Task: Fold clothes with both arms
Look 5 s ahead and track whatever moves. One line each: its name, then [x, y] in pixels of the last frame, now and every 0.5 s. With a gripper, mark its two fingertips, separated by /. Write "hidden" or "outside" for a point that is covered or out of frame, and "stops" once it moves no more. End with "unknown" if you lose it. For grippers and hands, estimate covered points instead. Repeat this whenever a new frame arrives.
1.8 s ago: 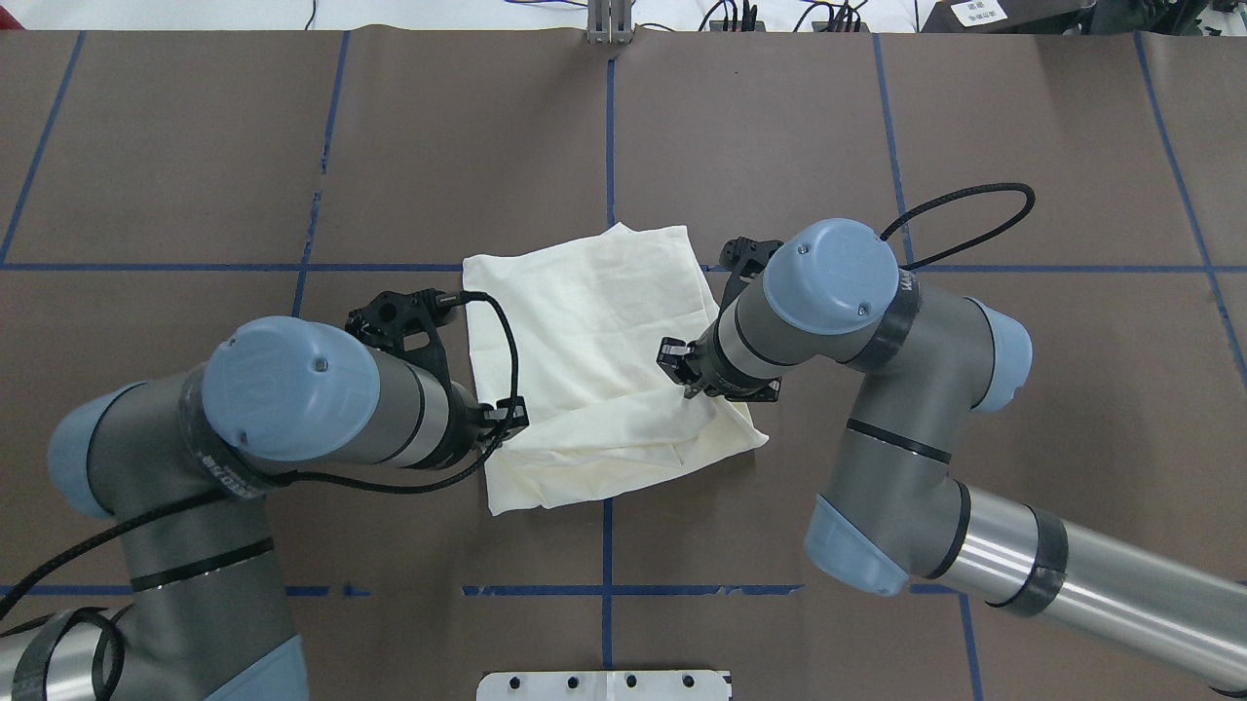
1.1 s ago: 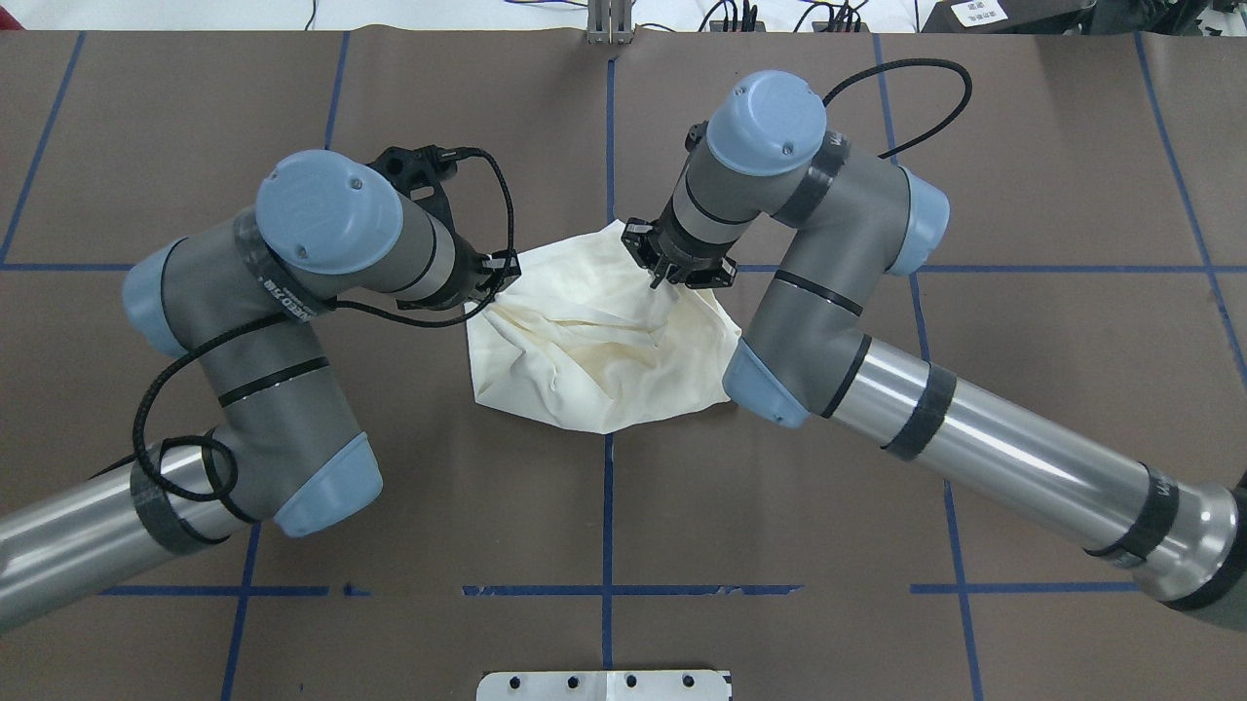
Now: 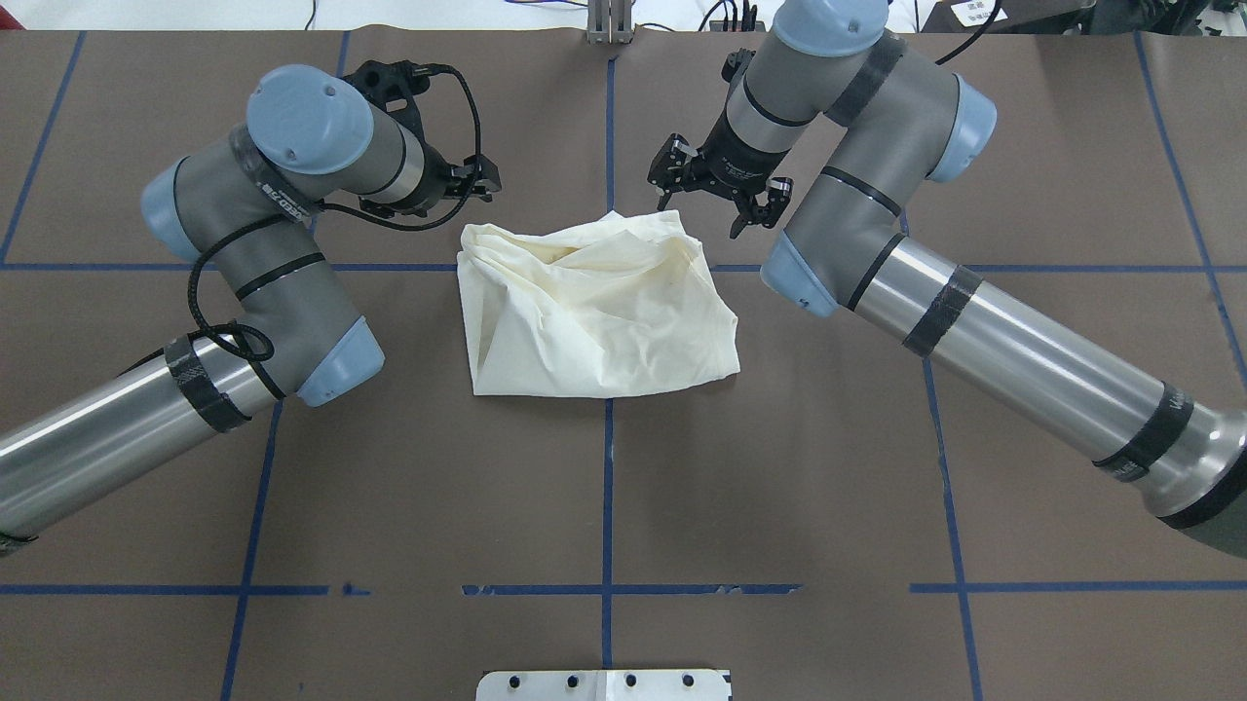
robot's left gripper: [425, 208]/[483, 195] [376, 220]/[445, 205] [355, 230]/[424, 214] [348, 233]/[417, 217] [342, 237]/[412, 221] [371, 259]/[440, 241] [443, 315]/[508, 300] [472, 297]/[532, 283] [496, 303]/[553, 291] [519, 330]/[577, 321] [508, 369]/[566, 361]
robot's right gripper: [666, 211]/[726, 233] [642, 271]/[716, 293] [605, 329]/[679, 337] [616, 293]/[685, 292] [629, 219]/[695, 217] [634, 172]/[701, 171] [691, 125]/[761, 129] [738, 116]/[809, 120] [752, 110]/[823, 115] stops

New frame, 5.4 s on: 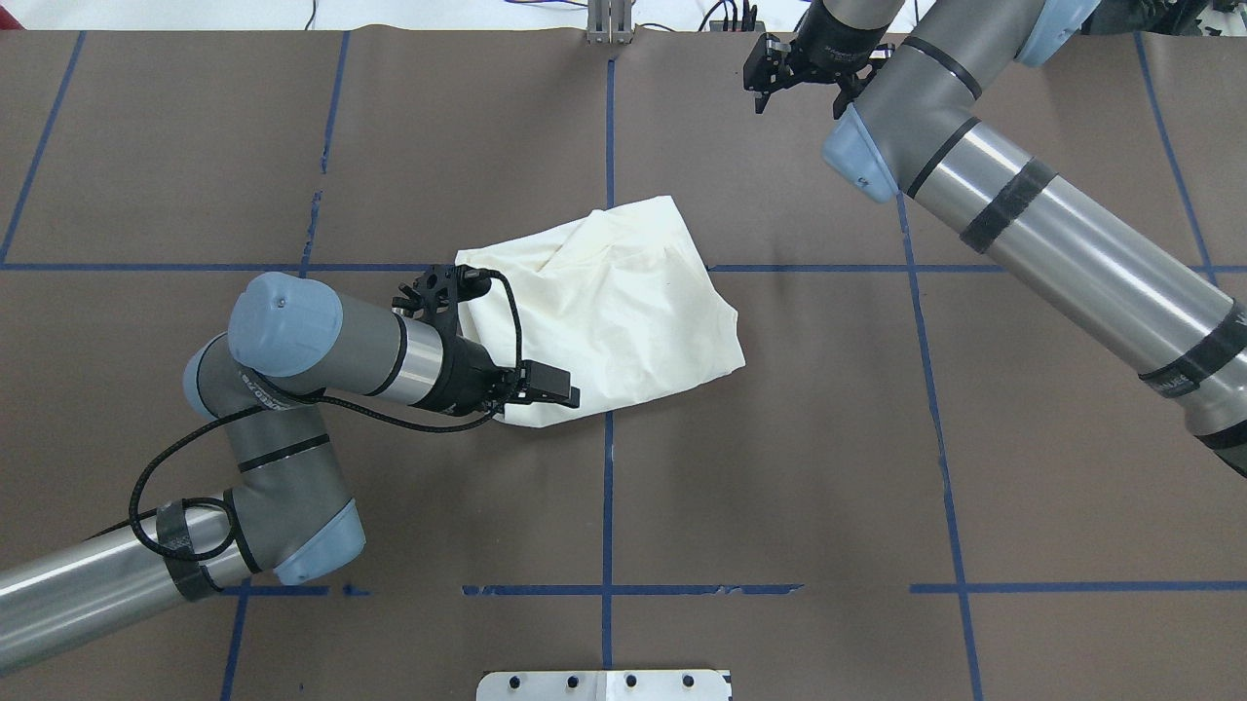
robot's left gripper: [521, 415]/[579, 409] [532, 462]/[590, 458] [470, 500]/[528, 498] [363, 404]/[422, 402] [170, 270]/[239, 285] outside outside outside outside outside outside
robot's right gripper: [760, 109]/[831, 114] [766, 105]/[838, 110] [793, 107]/[863, 111] [864, 134]/[935, 137] [1007, 153]/[1077, 151] [1176, 193]/[1245, 191] outside outside outside outside outside

